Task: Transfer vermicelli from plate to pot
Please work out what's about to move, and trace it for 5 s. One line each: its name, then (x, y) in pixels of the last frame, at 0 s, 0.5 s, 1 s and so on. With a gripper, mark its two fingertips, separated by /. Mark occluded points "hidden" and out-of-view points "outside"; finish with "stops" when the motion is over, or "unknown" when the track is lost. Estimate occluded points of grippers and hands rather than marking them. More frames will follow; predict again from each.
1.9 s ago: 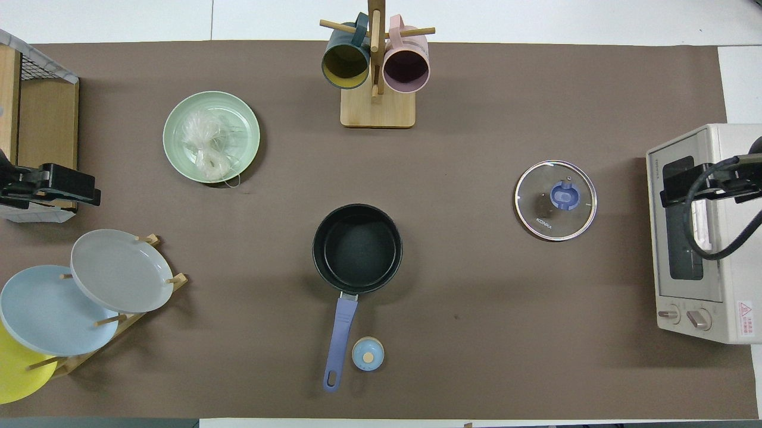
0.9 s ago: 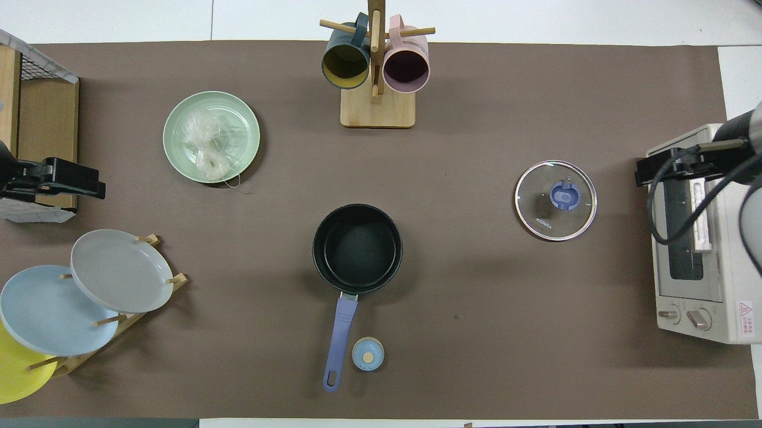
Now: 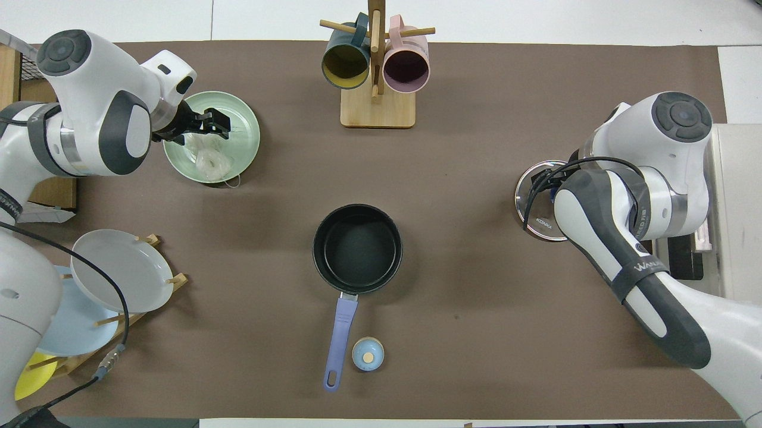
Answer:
white vermicelli bundle: (207, 144) (207, 144) (208, 146) (213, 153) (286, 202) (362, 261) (359, 258) (354, 252) (351, 247) hidden hidden
glass lid with blue knob: (555, 200) (555, 200) (552, 201) (552, 199) (556, 194) (550, 207) (524, 216) (494, 221) (441, 228) hidden hidden
robot's left gripper: (223, 132)/(182, 138) (219, 127)/(189, 131) (206, 125)/(197, 126) (193, 119)/(185, 122) (286, 172)/(277, 176) (355, 230)/(347, 233) (353, 230)/(346, 232) (340, 213)/(306, 221) (190, 164)/(135, 172) (137, 188)/(76, 192) (114, 202)/(46, 205)
robot's right gripper: (580, 181)/(538, 189) (575, 192)/(537, 202) (572, 193)/(540, 202) (569, 193)/(542, 201) (577, 183)/(548, 192) (573, 195)/(538, 207) (548, 205)/(513, 215) (536, 209)/(500, 217) (427, 236)/(390, 239) (375, 248)/(341, 249) (372, 244)/(339, 246)

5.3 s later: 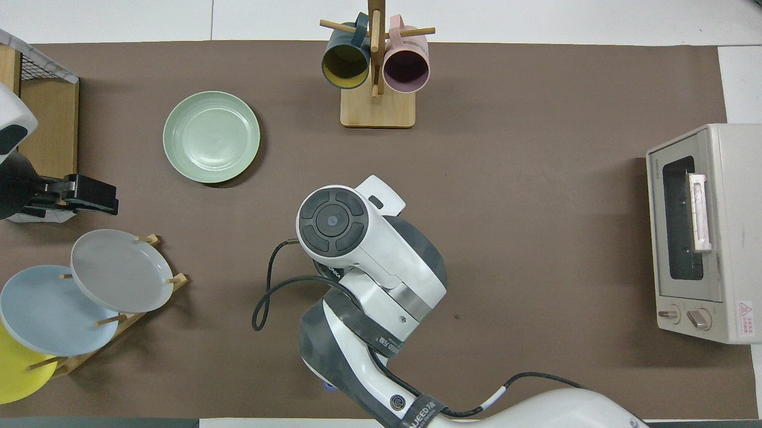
robot's right gripper: (372, 245)/(340, 246) (372, 246)/(340, 247) (380, 244)/(333, 245) (437, 203)/(385, 202) (613, 189)/(545, 190) (681, 205)/(611, 209) (699, 204)/(630, 208) (711, 204)/(644, 205) (723, 204)/(655, 203) stops

